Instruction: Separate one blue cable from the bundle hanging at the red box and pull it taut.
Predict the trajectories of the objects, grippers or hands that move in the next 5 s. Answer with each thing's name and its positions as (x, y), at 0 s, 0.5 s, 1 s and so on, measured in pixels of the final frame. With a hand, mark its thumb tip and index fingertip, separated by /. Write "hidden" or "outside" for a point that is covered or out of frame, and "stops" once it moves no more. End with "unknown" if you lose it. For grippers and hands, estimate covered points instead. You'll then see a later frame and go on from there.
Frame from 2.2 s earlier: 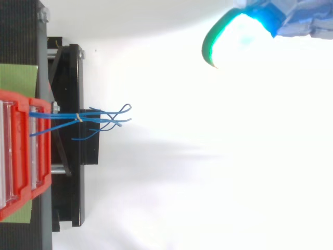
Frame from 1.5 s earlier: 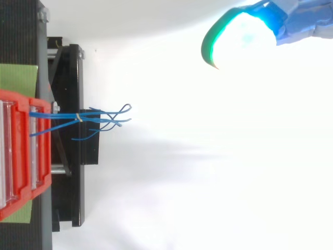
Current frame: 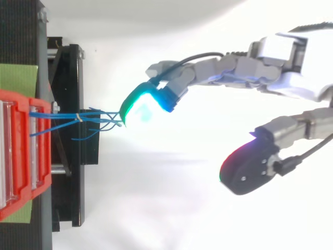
five-fingered robot hand: (219, 174)/(130, 127) (183, 155)/(110, 110) (164, 114)/(103, 74) (149, 101)/(95, 62) (129, 133)/(85, 104) (119, 151)/(83, 132) (116, 152)/(82, 139) (111, 157)/(79, 146) (109, 157)/(77, 146) (106, 158)/(74, 146) (108, 150)/(79, 145)

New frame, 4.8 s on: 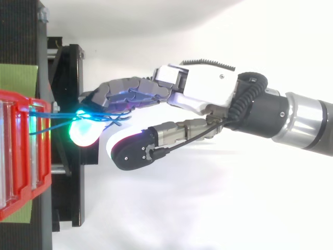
blue cable: (97, 114) (97, 115) (96, 113) (96, 113) (96, 112) (97, 112) (98, 113) (101, 113) (106, 107) (110, 104) (112, 106)
blue cable: (93, 117) (93, 118) (93, 118) (93, 118) (93, 118) (93, 117) (95, 118) (98, 117) (102, 110) (107, 107) (108, 112)
blue cable: (86, 119) (86, 119) (86, 119) (86, 119) (86, 119) (86, 118) (87, 118) (91, 117) (96, 113) (101, 109) (102, 114)
tan rubber band: (79, 116) (79, 116) (79, 116) (79, 116) (79, 116) (80, 116) (81, 116) (84, 116) (87, 112) (93, 109) (93, 113)
five-fingered robot hand: (108, 150)/(78, 144) (109, 151)/(80, 146) (114, 132)/(89, 133) (114, 126)/(92, 131) (112, 121)/(93, 127) (107, 121)/(91, 127) (104, 130)/(92, 135) (105, 129)/(99, 136) (109, 118)/(105, 130) (108, 113)/(111, 125) (111, 119)/(114, 126)

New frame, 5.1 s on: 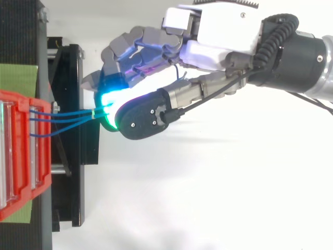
blue cable: (112, 107) (115, 109) (116, 111) (113, 110) (113, 114) (114, 116) (111, 110) (112, 111) (114, 115) (117, 118) (117, 115)
blue cable: (108, 114) (111, 107) (111, 112) (110, 119) (110, 121) (109, 120) (106, 118) (107, 121) (110, 125) (112, 129) (112, 129)
blue cable: (102, 116) (105, 116) (105, 118) (104, 122) (105, 126) (103, 127) (101, 123) (101, 125) (103, 129) (105, 133) (105, 135)
tan rubber band: (93, 114) (96, 114) (95, 116) (96, 119) (97, 122) (95, 123) (93, 118) (95, 120) (98, 123) (101, 127) (102, 123)
five-fingered robot hand: (112, 121)/(114, 127) (122, 140)/(118, 128) (111, 121)/(117, 130) (113, 125)/(117, 129) (117, 133)/(117, 131) (113, 132)/(114, 132) (106, 121)/(108, 130) (109, 125)/(109, 131) (115, 134)/(113, 133) (121, 142)/(116, 135) (113, 137)/(116, 134)

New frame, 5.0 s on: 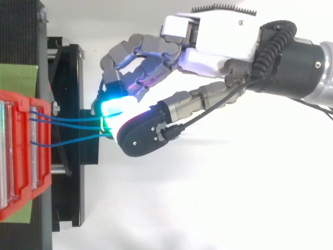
blue cable: (117, 115) (118, 114) (117, 115) (117, 115) (116, 115) (116, 117) (116, 120) (116, 123) stops
blue cable: (105, 135) (105, 135) (94, 140) (92, 140) (92, 140) (92, 141) stops
tan rubber band: (102, 123) (102, 123) (102, 124) (103, 124) (105, 122) (107, 125) (109, 128) (112, 130) (115, 131) stops
five-fingered robot hand: (113, 137)/(116, 134) (123, 151)/(117, 133) (111, 130)/(117, 134) (112, 131)/(117, 135) (111, 123)/(120, 136) (113, 127)/(122, 136) (115, 131)/(124, 136) (118, 134)/(127, 137) (120, 135)/(129, 138) stops

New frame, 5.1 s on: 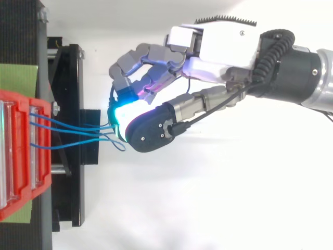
five-fingered robot hand: (121, 135)/(131, 138) (121, 135)/(131, 138) (121, 134)/(132, 138) (122, 133)/(133, 138) (122, 132)/(134, 138) (121, 131)/(134, 138) (121, 131)/(134, 138) (121, 130)/(134, 138) (120, 130)/(134, 138) (118, 130)/(134, 139) (117, 129)/(133, 139)

